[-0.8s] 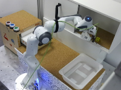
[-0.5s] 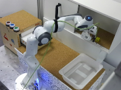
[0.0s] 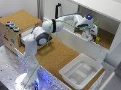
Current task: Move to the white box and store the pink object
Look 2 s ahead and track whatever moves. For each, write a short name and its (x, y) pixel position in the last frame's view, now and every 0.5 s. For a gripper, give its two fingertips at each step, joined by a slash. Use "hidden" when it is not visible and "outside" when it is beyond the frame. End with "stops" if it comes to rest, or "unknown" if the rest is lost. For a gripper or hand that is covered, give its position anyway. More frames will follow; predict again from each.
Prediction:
pink block: hidden hidden hidden (89, 53) (87, 59)
gripper: (90, 34)/(87, 33) (90, 36)/(88, 35) (92, 42)/(90, 41) (93, 52)/(91, 51) (90, 58)/(88, 56)

